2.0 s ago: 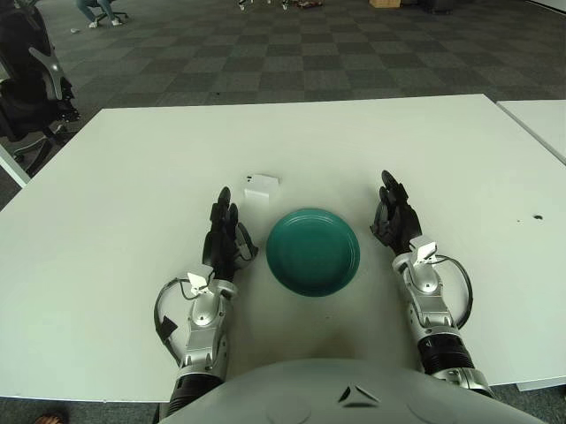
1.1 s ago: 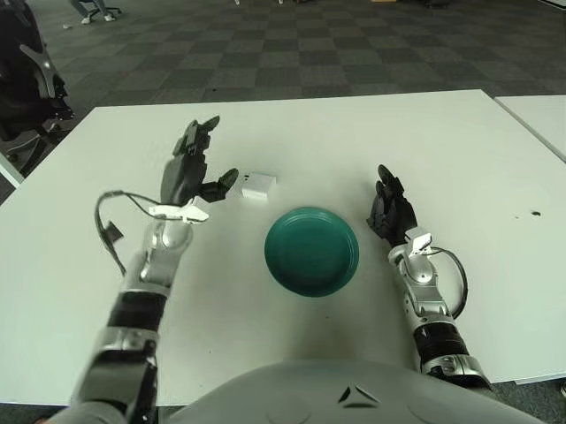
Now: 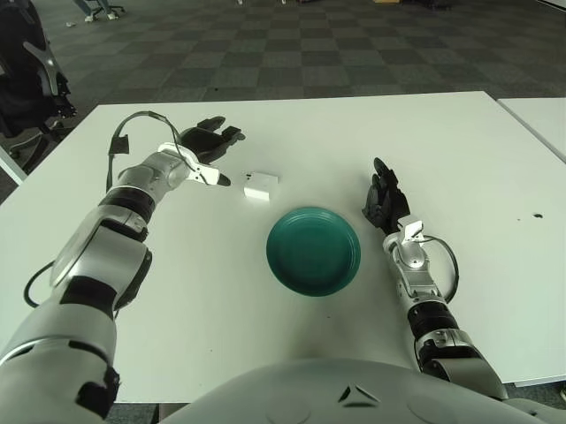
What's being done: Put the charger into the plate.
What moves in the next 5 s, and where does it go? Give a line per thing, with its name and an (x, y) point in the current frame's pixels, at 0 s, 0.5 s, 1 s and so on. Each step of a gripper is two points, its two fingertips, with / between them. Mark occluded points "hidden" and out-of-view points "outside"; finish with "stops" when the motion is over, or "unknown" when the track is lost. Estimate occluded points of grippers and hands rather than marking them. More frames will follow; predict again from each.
white charger: (260, 186) (260, 186) (260, 186) (260, 186) (260, 186) (260, 186) (260, 186) (258, 185) (254, 184) (249, 183) (244, 164)
left gripper: (230, 184)/(244, 137) (240, 192)/(254, 146) (249, 199)/(262, 154) (254, 202)/(266, 159) (259, 205)/(271, 163) (266, 208)/(275, 168) (271, 208)/(277, 172) (272, 200)/(273, 173) (256, 199)/(271, 178) (247, 200)/(265, 182) (245, 182)/(264, 160)

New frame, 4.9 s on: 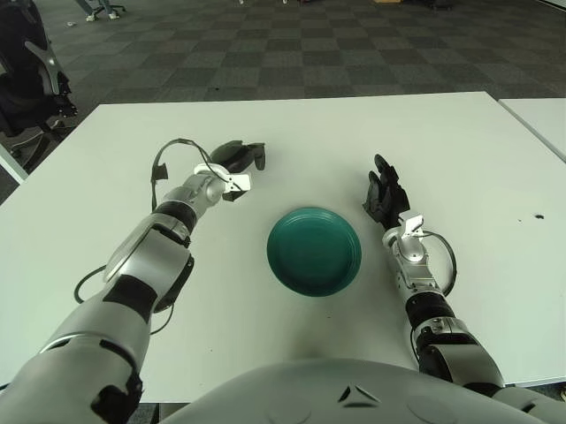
white charger: (241, 172) (253, 132) (276, 168) (277, 171) (281, 177) (295, 191) (302, 208) (307, 225) (310, 235) (310, 240) (311, 241)
left gripper: (241, 191)/(261, 169) (258, 145)/(276, 123) (275, 181)/(295, 164) (276, 184)/(297, 168) (279, 188)/(302, 175) (290, 202)/(316, 193) (295, 217)/(323, 212) (299, 233)/(328, 232) (303, 245)/(332, 243) (307, 259)/(338, 244) (305, 270)/(356, 234)

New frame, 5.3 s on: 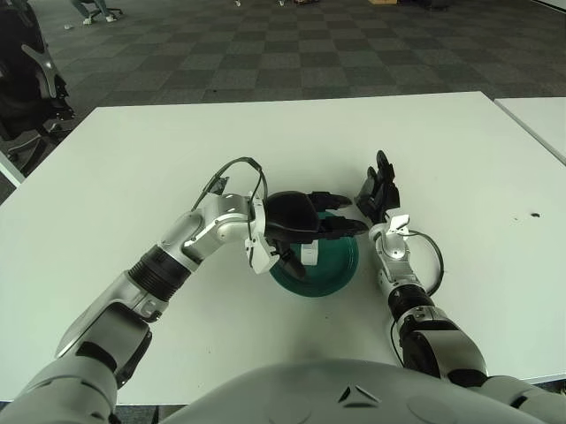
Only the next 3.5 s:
left gripper: (304, 277)/(367, 229) (306, 275)/(368, 222) (313, 241)/(357, 159) (305, 182)/(286, 110) (262, 181)/(234, 129) (246, 209)/(223, 166) (244, 218)/(223, 178) (244, 220)/(225, 181)
right gripper: (369, 178)/(380, 150) (364, 179)/(372, 150) (362, 183)/(362, 152) (361, 181)/(359, 153) (362, 180)/(358, 155) stops

